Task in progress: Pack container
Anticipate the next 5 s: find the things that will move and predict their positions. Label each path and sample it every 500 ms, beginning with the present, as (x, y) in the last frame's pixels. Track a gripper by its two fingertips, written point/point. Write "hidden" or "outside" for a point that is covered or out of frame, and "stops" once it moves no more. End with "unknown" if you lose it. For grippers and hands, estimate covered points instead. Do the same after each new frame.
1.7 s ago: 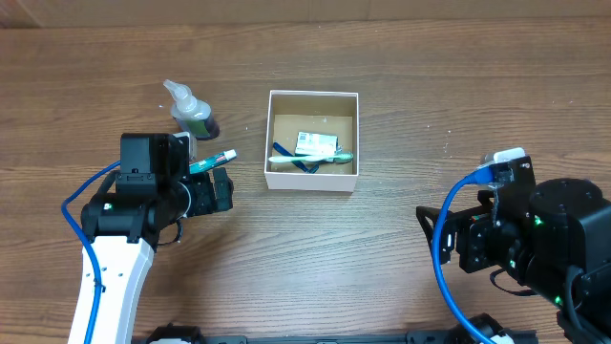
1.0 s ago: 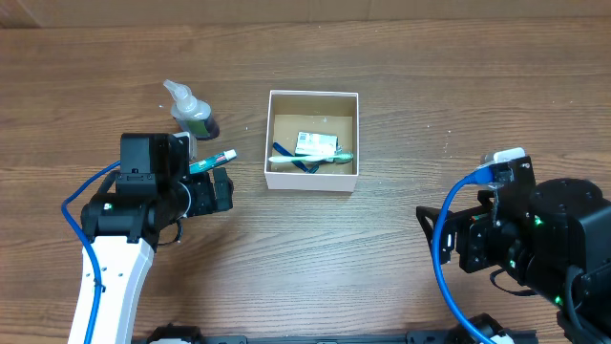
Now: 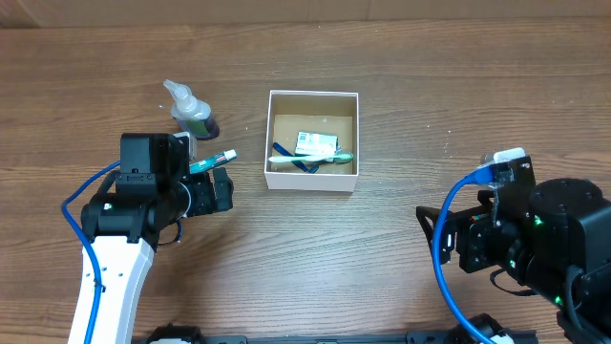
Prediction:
robot's left gripper: (184, 194)/(231, 185) (184, 194)/(231, 185) (184, 181)/(231, 173) (183, 152)/(231, 148) (156, 133)/(205, 126) (159, 119)/(204, 110) (172, 104)/(214, 100) (182, 97)/(209, 95) (187, 93)/(203, 92) (190, 91)/(203, 90) (189, 87)/(202, 87)

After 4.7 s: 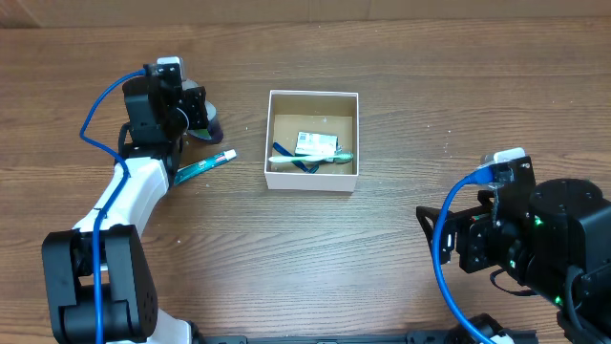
clear soap pump bottle: (200, 115) (195, 96) (230, 83) hidden hidden (334, 136) hidden hidden hidden hidden hidden
robot's left gripper: (190, 91)/(203, 90) (183, 74)/(197, 74) (221, 67)/(235, 73) (328, 119)/(341, 127) (325, 120)/(340, 122) (325, 118)/(340, 119) (322, 136)/(337, 135) (323, 139)/(337, 138) (323, 139)/(337, 138) (320, 139)/(342, 138) (320, 126)/(349, 128)

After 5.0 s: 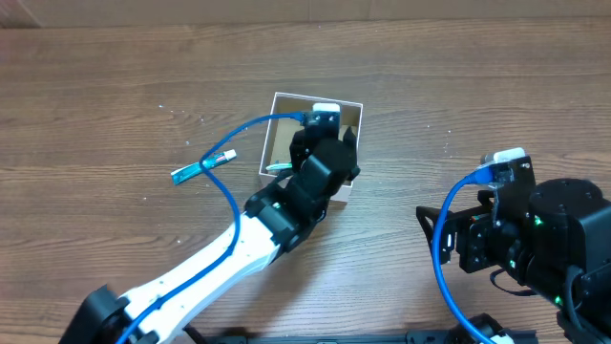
teal toothpaste tube: (203, 167) (203, 167) (203, 167) (203, 167) (203, 167) (203, 167) (204, 169) (211, 171) (211, 164) (212, 151) (263, 136)
robot's left gripper: (320, 126)/(349, 128) (238, 127)/(275, 123) (153, 127)/(200, 129) (176, 145)/(215, 159) (187, 148)/(223, 163) (193, 153)/(226, 169) (207, 155)/(225, 166) (219, 155)/(228, 160) (219, 151)/(223, 153) (216, 133)/(222, 134) (249, 80)/(254, 82)

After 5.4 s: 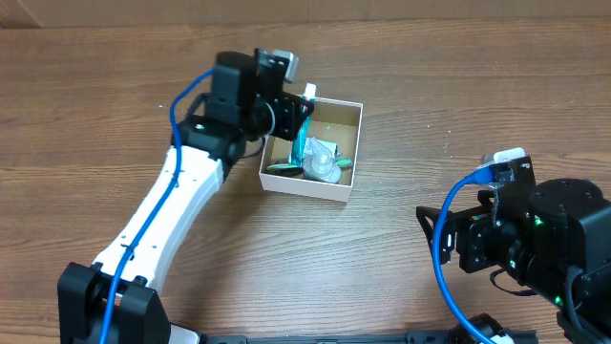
teal toothpaste tube: (304, 124) (288, 136) (292, 140) (279, 145) stops
robot's left gripper: (306, 107)/(311, 108) (286, 117)/(294, 117) (283, 115)/(295, 117) (277, 116)/(300, 120) (232, 114)/(286, 126) (212, 122)/(270, 136) (194, 151)/(254, 164) (195, 157)/(253, 170) (130, 160)/(197, 168) (148, 202)/(204, 204) (158, 211)/(210, 212)

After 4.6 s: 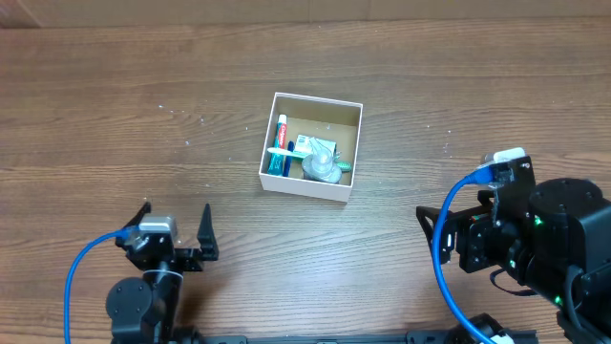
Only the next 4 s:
robot's left gripper: (152, 204)/(207, 206) (161, 213)/(212, 213) stops
robot's right gripper: (421, 213)/(479, 197) (421, 213)/(479, 197) (421, 213)/(479, 197) (422, 211)/(481, 196) (443, 204)/(505, 188) (425, 217)/(478, 200) (403, 214)/(448, 196) (392, 211)/(434, 194) (390, 214)/(431, 198)

